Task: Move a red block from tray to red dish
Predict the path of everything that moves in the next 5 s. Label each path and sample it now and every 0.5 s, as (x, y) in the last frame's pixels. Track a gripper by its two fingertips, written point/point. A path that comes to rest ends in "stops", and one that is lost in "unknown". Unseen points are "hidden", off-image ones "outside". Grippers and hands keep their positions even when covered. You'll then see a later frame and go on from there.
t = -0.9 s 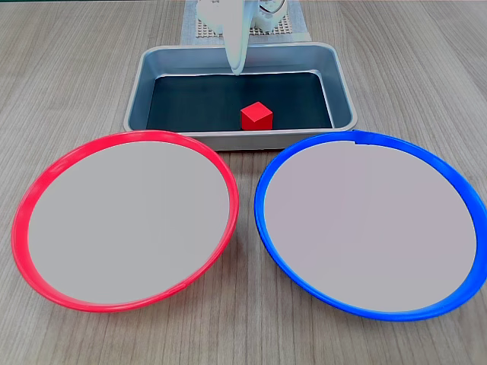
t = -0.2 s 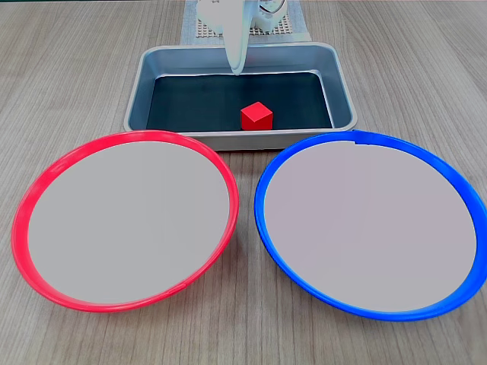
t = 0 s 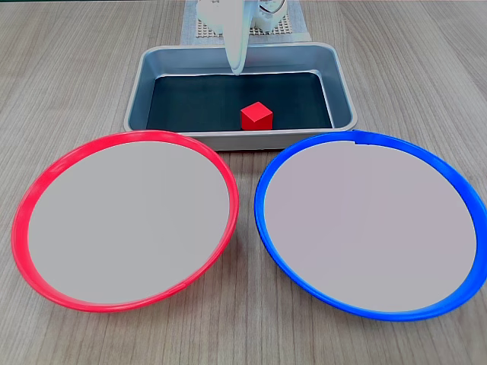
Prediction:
red block: (256, 118) (256, 118) (256, 118) (256, 118) (256, 118) (252, 115) (258, 92) (205, 66) (168, 172) (147, 233) (144, 234)
white robot gripper: (237, 74)/(235, 68) (237, 74)/(235, 68) (237, 69)/(239, 68) (241, 87)/(254, 97) (244, 97)/(267, 113) (240, 106)/(263, 124) (247, 84)/(269, 101) (203, 59)/(210, 76) (167, 165)/(170, 186) (145, 221)/(147, 244) (134, 125)/(127, 120)

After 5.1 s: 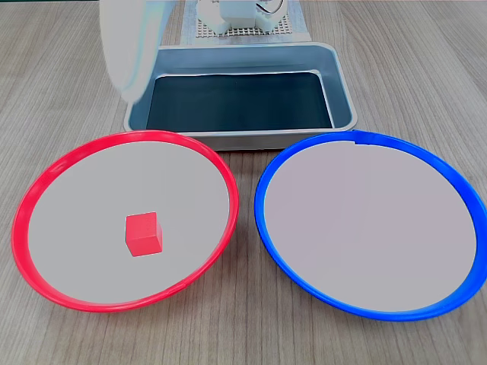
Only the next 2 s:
white robot gripper: (132, 101)/(123, 89) (257, 52)/(256, 46) (255, 61)/(254, 55) (254, 69)/(252, 63) (253, 74)/(250, 68)

